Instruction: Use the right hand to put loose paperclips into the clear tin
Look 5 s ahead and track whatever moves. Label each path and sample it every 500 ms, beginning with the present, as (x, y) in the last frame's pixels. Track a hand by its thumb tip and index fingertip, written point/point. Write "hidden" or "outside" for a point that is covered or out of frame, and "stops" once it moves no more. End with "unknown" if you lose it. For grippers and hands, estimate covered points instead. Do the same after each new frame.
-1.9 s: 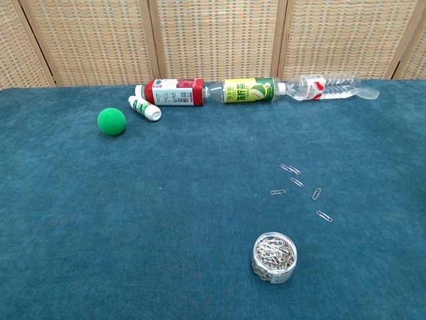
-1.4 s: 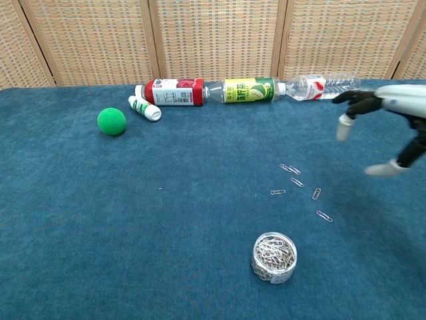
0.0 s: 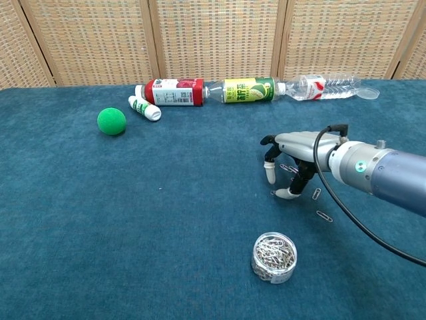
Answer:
silver paperclip: (278, 192) (278, 192) (279, 192) (278, 190) (278, 185) (277, 196) (272, 231) (267, 248) (270, 251) stops
right robot hand: (276, 193)/(272, 183) (277, 194)/(274, 187) (278, 194)/(277, 189) (278, 193)/(277, 189) (278, 188)/(277, 185) (278, 199)/(276, 197) (273, 233)/(271, 231) (269, 250)/(267, 247) (274, 251)/(267, 244) (285, 215)/(274, 204) (327, 212)/(317, 201)

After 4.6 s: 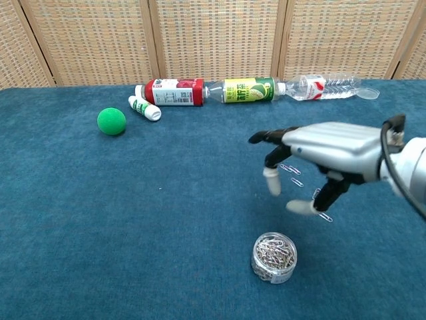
silver paperclip: (324, 216) (324, 216) (324, 216) (326, 212) (327, 211) (327, 211) (327, 211) (327, 211) (327, 210) (328, 209) (330, 201)
right robot hand: (288, 206)/(276, 194) (337, 214)/(327, 203) (332, 233)/(321, 223) (344, 221)/(335, 211) (338, 209)/(329, 199) (327, 208)/(319, 200) (324, 214)/(318, 207) (322, 216)/(317, 210) (322, 214)/(319, 211) (322, 213)/(320, 209) (322, 206)/(324, 203)

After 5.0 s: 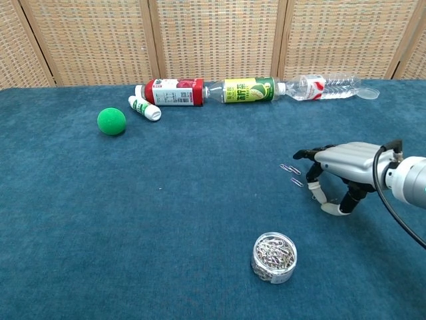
silver paperclip: (330, 201) (301, 201) (272, 226) (268, 241) (267, 247) stops
right robot hand: (322, 206)/(324, 203) (293, 207)/(295, 203) (264, 233)/(265, 229) (259, 248)/(261, 243) (266, 252)/(257, 244) (266, 235)/(254, 225) (303, 202)/(294, 193) (322, 188)/(315, 181) (319, 197)/(312, 191) (319, 198)/(313, 193) (330, 201)/(322, 195)

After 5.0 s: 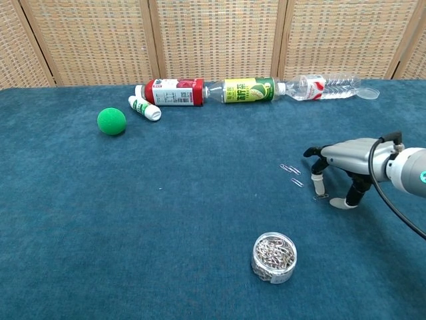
silver paperclip: (321, 197) (320, 197) (319, 197) (319, 197) (319, 197) (319, 196) (317, 186) (310, 179) (294, 197) (274, 236) (272, 252)
right robot hand: (330, 201)/(322, 195) (325, 200)/(318, 194) (322, 200)/(316, 194) (321, 200)/(317, 195) (319, 199)/(317, 196) (318, 198)/(316, 195) (316, 189)/(315, 187) (310, 182)/(309, 180) (295, 200)/(293, 198) (275, 238)/(272, 236) (279, 259)/(274, 249)

